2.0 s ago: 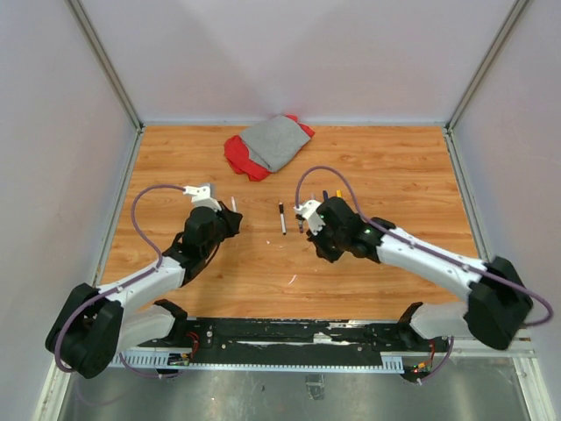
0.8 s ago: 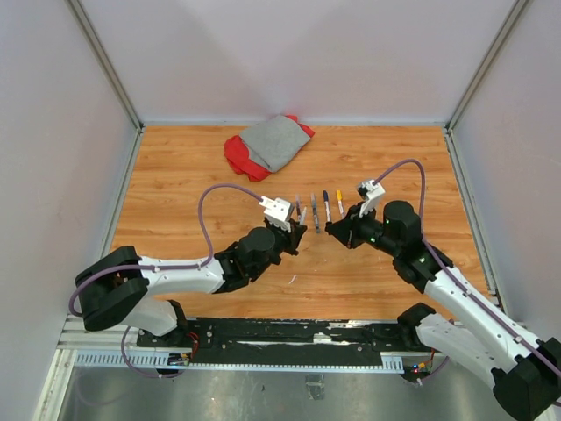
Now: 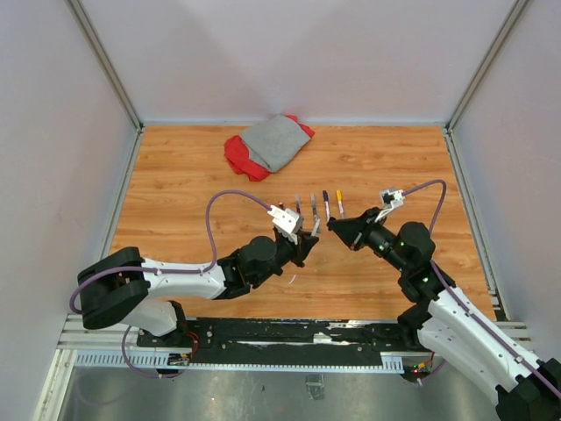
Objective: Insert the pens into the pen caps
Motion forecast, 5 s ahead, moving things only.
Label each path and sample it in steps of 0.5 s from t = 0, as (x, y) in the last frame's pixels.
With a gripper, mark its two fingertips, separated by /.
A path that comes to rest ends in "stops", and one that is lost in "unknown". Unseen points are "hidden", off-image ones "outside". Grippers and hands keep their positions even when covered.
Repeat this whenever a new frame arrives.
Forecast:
white pen: (314, 232) (316, 232) (316, 232) (316, 232) (316, 233) (316, 234) (316, 236) (314, 239) (310, 248) stops
black pen cap: (330, 224) (326, 213) (330, 211) (327, 212) (327, 212) (326, 215) (324, 219) (322, 222) (317, 232) stops
robot's left gripper: (317, 236)/(318, 237) (320, 237)/(320, 238) (320, 238)/(320, 238) (320, 238)/(320, 238) (320, 239)/(321, 239) (320, 239)/(321, 240) (320, 240)/(321, 240) (317, 243)/(318, 243) (312, 250)/(313, 250) (308, 253)/(309, 253) (308, 252)/(309, 253)
robot's right gripper: (330, 222)/(331, 221) (326, 211)/(327, 211) (330, 207)/(330, 207) (327, 210)/(328, 210) (327, 210)/(327, 210) (326, 213)/(327, 213) (323, 217)/(324, 217) (320, 222)/(321, 222) (315, 231)/(316, 231) (311, 235)/(312, 235) (311, 234)/(312, 234)

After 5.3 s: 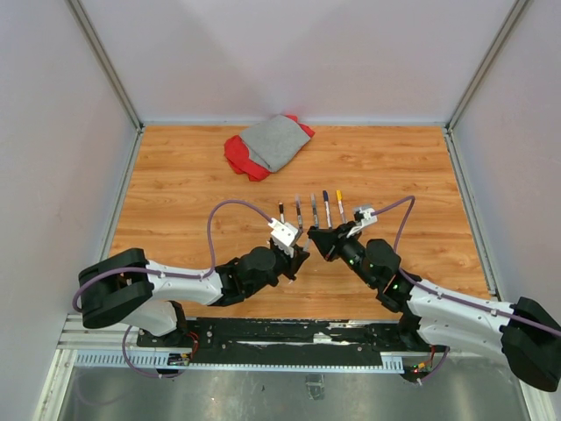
white pen: (306, 248) (307, 243) (309, 239) stops
black pen cap: (311, 232) (313, 228) (314, 223) (316, 222) (321, 223) hidden hidden hidden hidden hidden hidden
robot's left gripper: (308, 250)/(309, 251) (310, 247)/(310, 248) (312, 243)/(313, 244) stops
robot's right gripper: (309, 232)/(310, 232) (305, 243)/(310, 241) (318, 254)/(329, 248) (338, 231)/(355, 226) (324, 215)/(338, 210) (310, 215)/(321, 211) (311, 215)/(317, 213) (310, 215)/(317, 213) (310, 218)/(323, 213) (313, 220)/(320, 217) (313, 222)/(314, 221)

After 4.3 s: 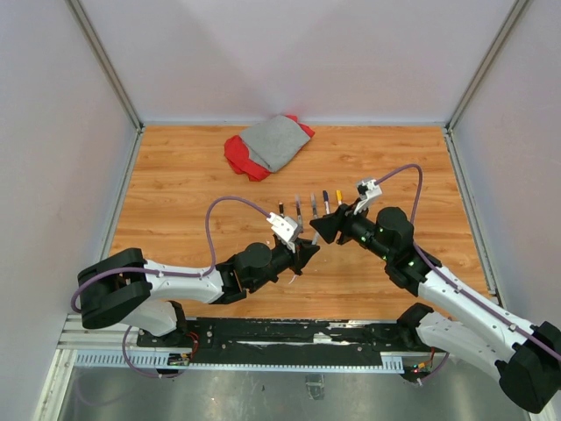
white pen: (315, 239) (313, 240) (309, 243) (305, 247) (300, 245) (295, 243) (288, 240) (280, 235) (273, 231) (267, 228) (267, 228)
robot's left gripper: (318, 245)/(319, 245) (318, 245)/(318, 246) (310, 249)/(310, 250) (307, 250)/(308, 251) (308, 254)/(308, 255) (311, 252)/(311, 253) (289, 249)/(290, 250) (274, 240)/(274, 240) (269, 229)/(269, 229) stops
robot's right gripper: (311, 221)/(322, 216) (315, 219)/(317, 218) (307, 228)/(309, 227) (305, 231)/(307, 230) (306, 235)/(308, 235) (310, 230)/(314, 228) (324, 245)/(339, 235) (337, 252)/(364, 245) (335, 262)/(363, 259) stops

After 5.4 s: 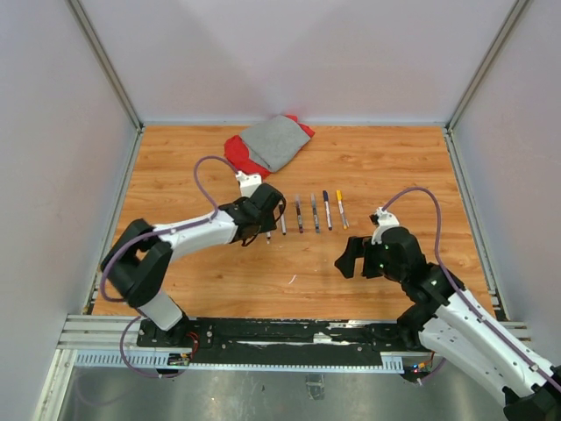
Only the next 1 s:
robot's left gripper: (258, 224)/(270, 221) (222, 202)/(249, 198) (192, 217)/(221, 212)
robot's right gripper: (337, 262)/(364, 258) (356, 247)/(386, 242) (382, 239)/(414, 238)

